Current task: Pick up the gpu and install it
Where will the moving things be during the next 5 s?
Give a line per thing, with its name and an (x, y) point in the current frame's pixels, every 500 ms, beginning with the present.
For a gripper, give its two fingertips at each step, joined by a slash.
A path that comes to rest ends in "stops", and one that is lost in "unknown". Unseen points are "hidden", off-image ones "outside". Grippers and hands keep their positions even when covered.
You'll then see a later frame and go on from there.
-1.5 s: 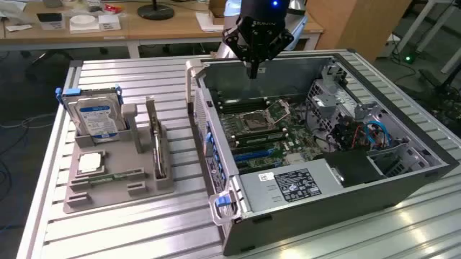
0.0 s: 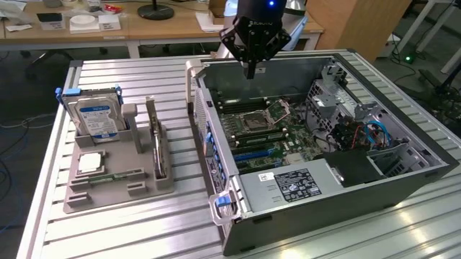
gripper: (248, 77)/(248, 77) (247, 77)/(246, 77) (245, 77)/(245, 77) (244, 77)/(243, 77) (242, 77)/(242, 77) (241, 77)/(240, 77) (239, 77)/(239, 77) (238, 77)/(238, 77) stops

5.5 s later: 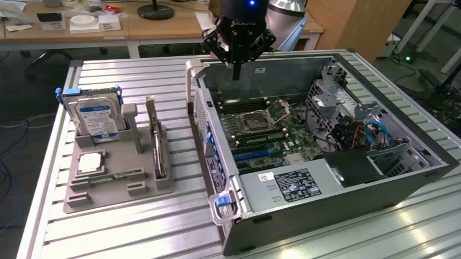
gripper: (234, 78)/(234, 78) (233, 78)/(233, 78) (232, 78)/(232, 78) (231, 78)/(231, 78) (230, 78)/(230, 78) (229, 78)/(229, 78) (227, 78)/(227, 78) (225, 79)/(225, 79) (223, 79)/(223, 79) (221, 79)/(221, 79) (219, 79)/(219, 79)

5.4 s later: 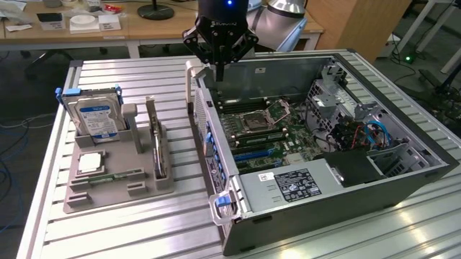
gripper: (218, 79)/(218, 79) (216, 79)/(216, 79) (214, 79)/(214, 80) (212, 80)/(212, 80) (211, 80)/(210, 80) (209, 80)/(209, 80) (209, 80)/(208, 80) (208, 80)/(208, 80) (206, 80)/(206, 81) (202, 81)/(201, 81) (199, 82)/(199, 82)

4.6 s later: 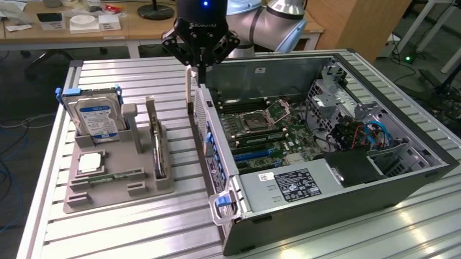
gripper: (201, 81)/(201, 81) (198, 82)/(198, 82) (194, 83)/(194, 83) (191, 83)/(191, 83) (186, 84)/(186, 84) (181, 84)/(181, 84) (175, 85)/(175, 85) (170, 86)/(170, 86) (164, 86)/(164, 86) (157, 87)/(157, 87) (150, 88)/(150, 88)

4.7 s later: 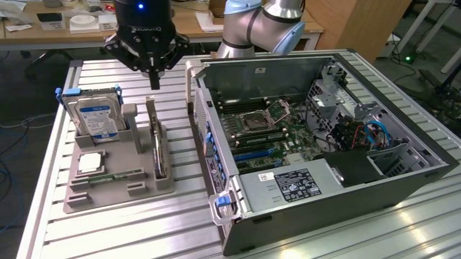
gripper: (155, 87)/(154, 87) (147, 88)/(147, 88) (138, 89)/(138, 89) (134, 90)/(134, 90) (134, 90)/(134, 90) (134, 90)/(134, 90) (138, 90)/(130, 90) (142, 89)/(126, 90) (148, 88)/(119, 89) stops

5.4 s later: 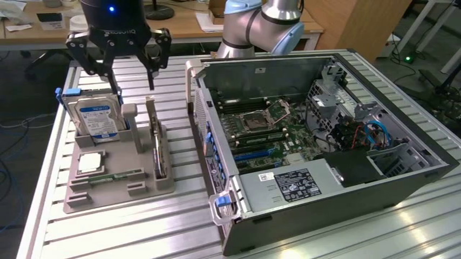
gripper: (150, 88)/(117, 91) (153, 90)/(120, 93) (158, 92)/(126, 95) (159, 95)/(128, 99) (160, 99)/(129, 103) (160, 103)/(130, 107) (162, 107)/(131, 112) (163, 111)/(133, 116) (164, 113)/(135, 118) (165, 116)/(136, 121) (166, 119)/(138, 124)

